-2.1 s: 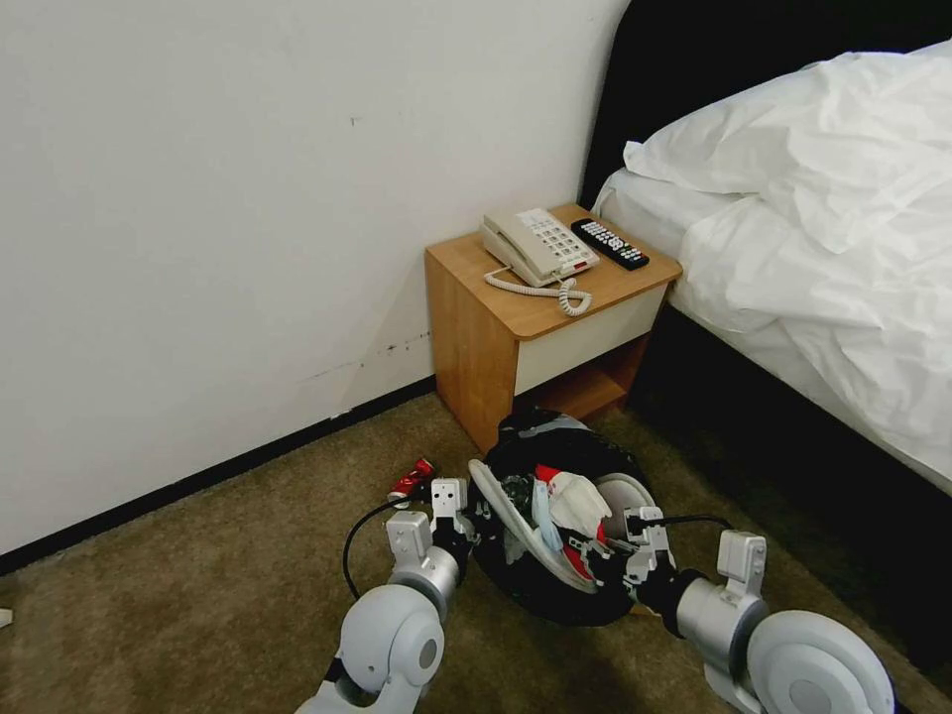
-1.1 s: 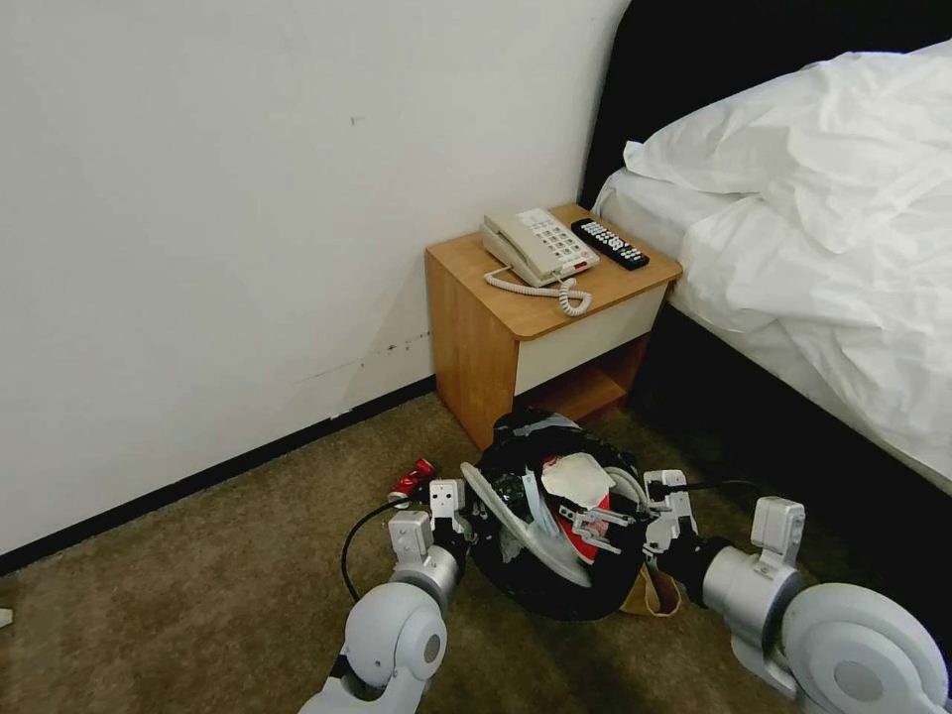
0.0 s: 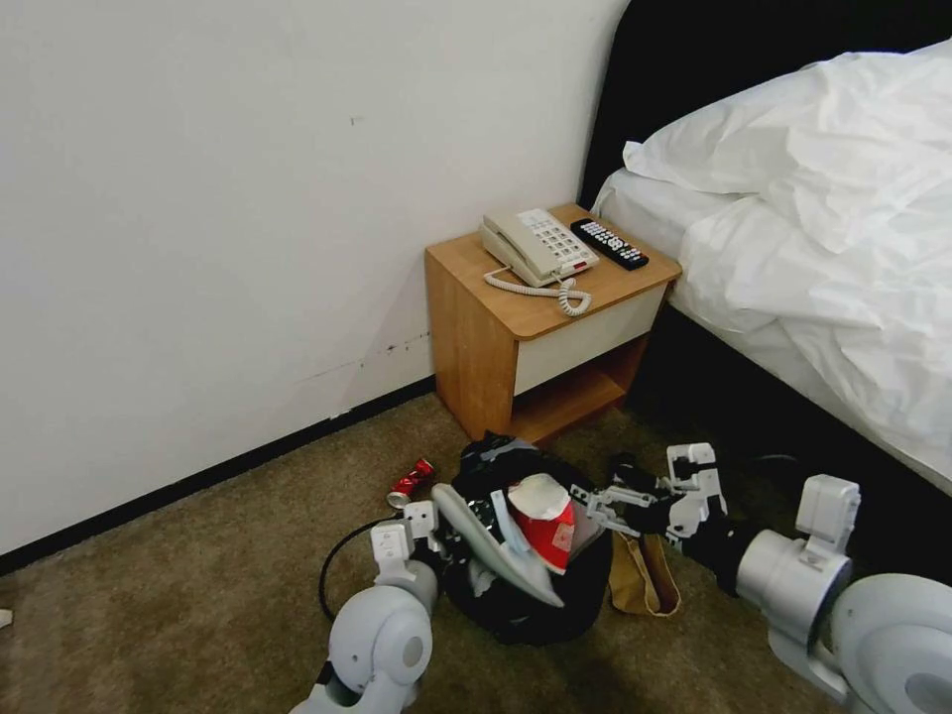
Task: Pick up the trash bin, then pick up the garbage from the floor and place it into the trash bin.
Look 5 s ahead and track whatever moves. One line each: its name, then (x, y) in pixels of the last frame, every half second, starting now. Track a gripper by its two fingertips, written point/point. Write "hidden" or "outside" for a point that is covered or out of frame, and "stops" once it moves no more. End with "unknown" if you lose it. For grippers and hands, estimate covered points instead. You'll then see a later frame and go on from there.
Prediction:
trash bin with black liner: (525, 538) (482, 553) (463, 558) (465, 555) (469, 550) (466, 547) stops
red and white paper cup: (541, 521) (498, 525) (480, 528) (482, 526) (486, 521) (482, 518) stops
white slipper: (494, 549) (454, 555) (434, 562) (435, 562) (440, 557) (436, 553) stops
robot's left gripper: (450, 525)/(450, 525) (409, 547)/(410, 547) (383, 551)/(383, 551) (389, 543)/(389, 543) (397, 541)/(397, 540) (392, 540)/(392, 540) stops
robot's right gripper: (616, 466)/(561, 471) (634, 440)/(580, 441) (648, 449)/(591, 452) (679, 494)/(619, 494) (668, 520)/(612, 515) (643, 539)/(591, 532) (643, 548)/(592, 540) (674, 552)/(621, 543) (671, 570)/(619, 560) (675, 581)/(623, 571) (659, 583)/(615, 574)

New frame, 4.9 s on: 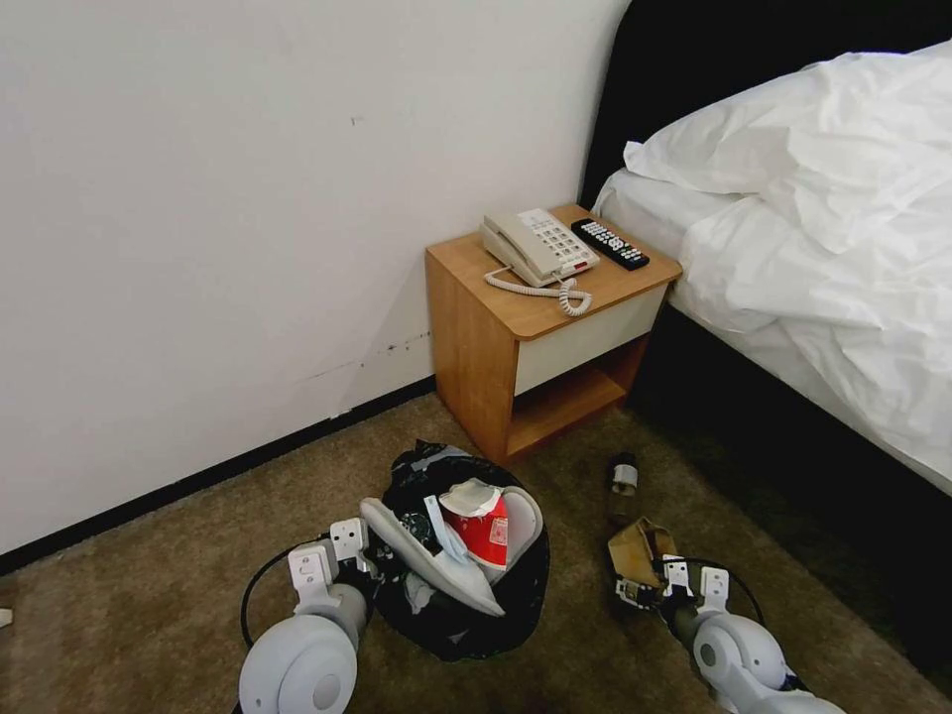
trash bin with black liner: (460, 552) (461, 547) (463, 546) (466, 544) (471, 545) (474, 548) (476, 553) (484, 558) (489, 558) (495, 561) (507, 570)
red and white paper cup: (476, 522) (478, 518) (478, 516) (482, 517) (488, 519) (491, 522) (493, 525) (503, 530) (508, 528) (514, 530) hidden
brown paper bag: (643, 561) (635, 567) (634, 570) (641, 558) (658, 526) (649, 484) (616, 450) (579, 442) (556, 460) (547, 486) (538, 509)
white slipper: (430, 559) (431, 555) (433, 553) (436, 551) (443, 552) (447, 555) (449, 558) (456, 561) (460, 559) (464, 561) (478, 570)
robot's left gripper: (386, 542)/(386, 542) (386, 539)/(386, 539) (389, 538)/(389, 538) (391, 535)/(391, 535) (399, 537)/(399, 537) (405, 540)/(405, 540) (407, 544)/(407, 544) (416, 543)/(416, 543) (417, 540)/(417, 540) (420, 542)/(420, 542) (431, 554)/(431, 554)
robot's right gripper: (664, 585)/(615, 576) (644, 571)/(623, 568) (636, 577)/(636, 577) (634, 569)/(633, 569) (661, 532)/(661, 532) (656, 482)/(656, 482) (623, 453)/(623, 453) (586, 445)/(586, 445) (564, 458)/(563, 458) (557, 492)/(557, 492) (549, 509)/(549, 510)

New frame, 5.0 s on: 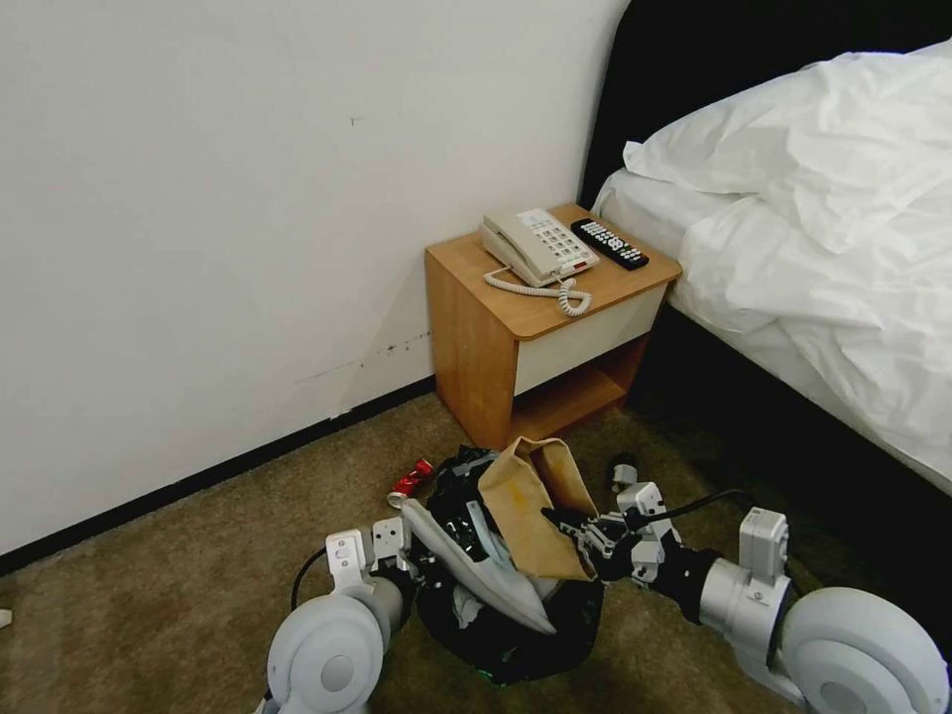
trash bin with black liner: (507, 570) (522, 567) (528, 568) (531, 569) (538, 570) (547, 569) (552, 566) (555, 563) (558, 559) (561, 555) (545, 546)
brown paper bag: (538, 509) (534, 522) (539, 536) (544, 541) (552, 543) (556, 544) (560, 538) (565, 531) (569, 525) (573, 519) (554, 509)
white slipper: (478, 570) (488, 565) (489, 569) (494, 566) (504, 562) (510, 561) (513, 562) (515, 559) (515, 554) (515, 549) (502, 544)
robot's left gripper: (431, 554)/(431, 554) (446, 552)/(446, 552) (450, 547)/(450, 547) (452, 550)/(453, 550) (463, 551)/(463, 551) (472, 552)/(472, 552) (470, 549)/(470, 548) (466, 544)/(466, 544) (464, 541)/(464, 541) (458, 538)/(458, 538) (437, 534)/(437, 534)
robot's right gripper: (549, 509)/(549, 510) (542, 520)/(541, 520) (536, 537)/(536, 538) (540, 544)/(540, 544) (545, 541)/(544, 541) (539, 543)/(539, 543) (543, 538)/(540, 539) (564, 510)/(535, 524) (587, 491)/(538, 516) (588, 493)/(538, 518) (581, 506)/(532, 530)

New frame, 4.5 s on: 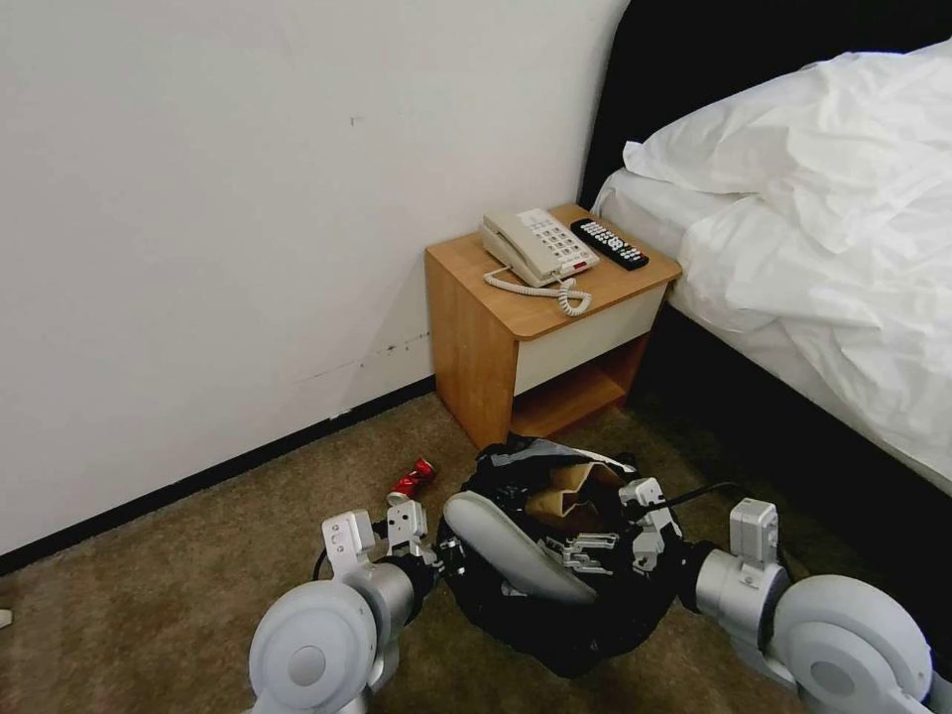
trash bin with black liner: (561, 555) (545, 546) (530, 538) (518, 533) (512, 533) (507, 538) (489, 541) (454, 538) (429, 544) (415, 548) (416, 543)
brown paper bag: (573, 519) (554, 509) (535, 500) (521, 494) (515, 494) (509, 498) (489, 501) (458, 501) (436, 508) (423, 516) (424, 513)
white slipper: (515, 549) (502, 544) (488, 540) (478, 535) (472, 537) (464, 541) (445, 547) (411, 547) (388, 552) (373, 558) (372, 553)
robot's left gripper: (458, 538)/(458, 538) (437, 534)/(437, 534) (443, 529)/(443, 529) (439, 528)/(440, 528) (433, 528)/(433, 528) (424, 531)/(424, 531) (405, 535)/(405, 535) (373, 532)/(374, 532) (346, 537)/(347, 537) (331, 540)/(331, 540) (331, 530)/(331, 530)
robot's right gripper: (588, 493)/(538, 518) (581, 506)/(532, 530) (562, 528)/(511, 550) (566, 526)/(514, 547) (581, 492)/(530, 508) (591, 439)/(540, 461) (588, 415)/(536, 448) (581, 382)/(531, 433) (594, 363)/(538, 422) (610, 373)/(552, 429) (619, 388)/(559, 441)

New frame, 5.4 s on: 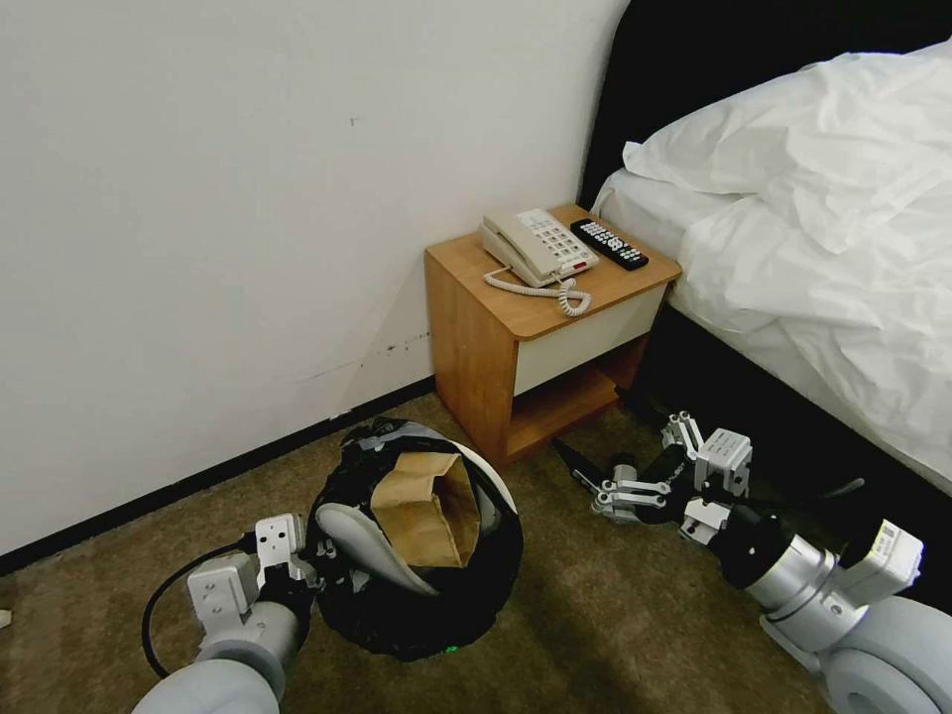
trash bin with black liner: (416, 538) (415, 533) (413, 528) (411, 525) (408, 518) (414, 515) (418, 515) (421, 515) stops
brown paper bag: (425, 510) (424, 505) (422, 501) (421, 498) (416, 491) (422, 488) (427, 488) (430, 489) stops
white slipper: (372, 549) (372, 545) (370, 541) (367, 538) (366, 530) (372, 527) (376, 527) stops
robot's left gripper: (331, 528)/(331, 528) (331, 526)/(331, 526) (329, 520)/(329, 520) (327, 515)/(327, 515) (323, 509)/(324, 509) (328, 506)/(328, 505) (335, 506)/(335, 506) stops
robot's right gripper: (621, 393)/(561, 444) (628, 398)/(567, 449) (658, 389)/(596, 437) (656, 398)/(595, 443) (657, 415)/(598, 445) (667, 438)/(612, 460) (665, 457)/(612, 475) (672, 468)/(620, 481) (664, 485)/(614, 494) (649, 497)/(601, 501) (651, 497)/(603, 496)

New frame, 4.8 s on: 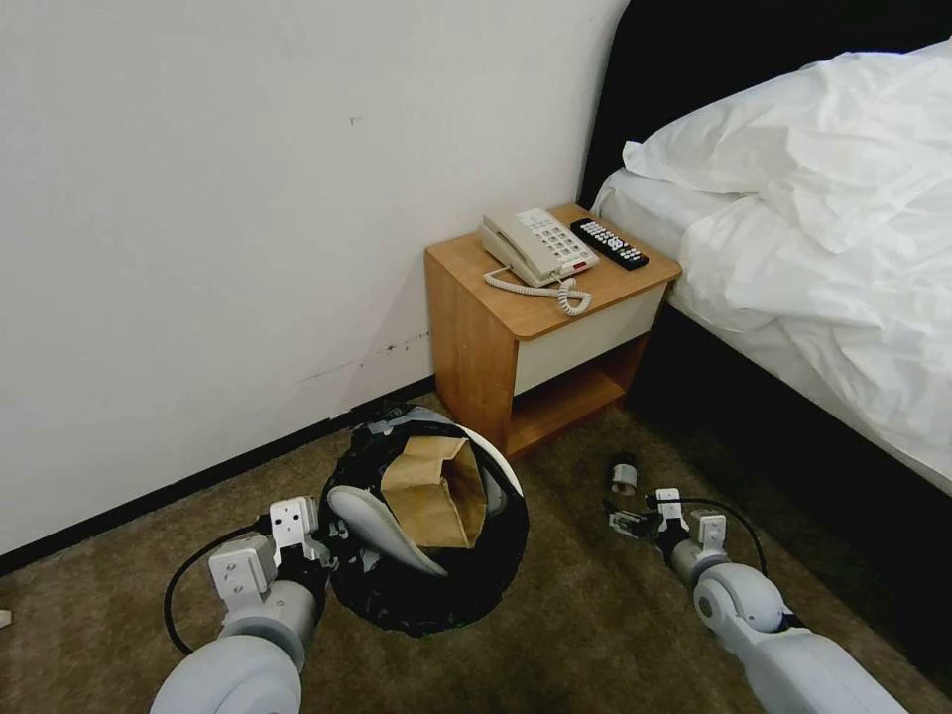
robot's right gripper: (654, 498)/(605, 501) (641, 501)/(594, 494) (627, 510)/(582, 497) (626, 505)/(582, 492) (628, 509)/(585, 495) (614, 498)/(573, 483) (622, 506)/(582, 484) (624, 508)/(589, 477) (610, 490)/(580, 456) (613, 485)/(584, 450) (614, 482)/(586, 447)

